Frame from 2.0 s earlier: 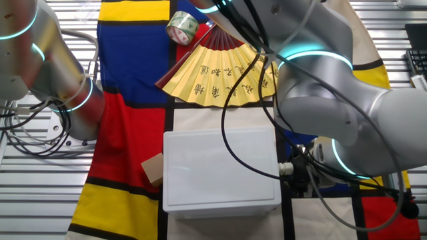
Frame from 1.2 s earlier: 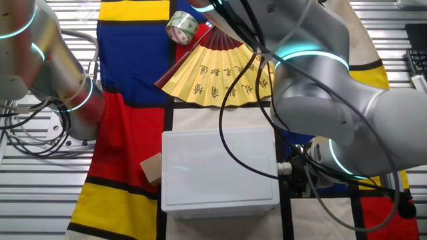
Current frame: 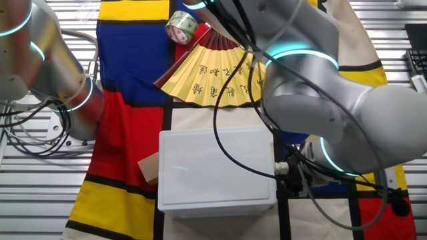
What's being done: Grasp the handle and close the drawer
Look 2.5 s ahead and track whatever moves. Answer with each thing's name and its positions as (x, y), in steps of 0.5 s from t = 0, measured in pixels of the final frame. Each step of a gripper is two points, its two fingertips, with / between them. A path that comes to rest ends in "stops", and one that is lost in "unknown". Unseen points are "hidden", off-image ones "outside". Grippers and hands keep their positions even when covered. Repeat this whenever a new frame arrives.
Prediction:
right gripper: (282, 165)/(283, 182) (280, 165)/(282, 182) (283, 165)/(284, 182) (289, 164)/(291, 183) (298, 164)/(300, 184) (301, 164)/(303, 183)

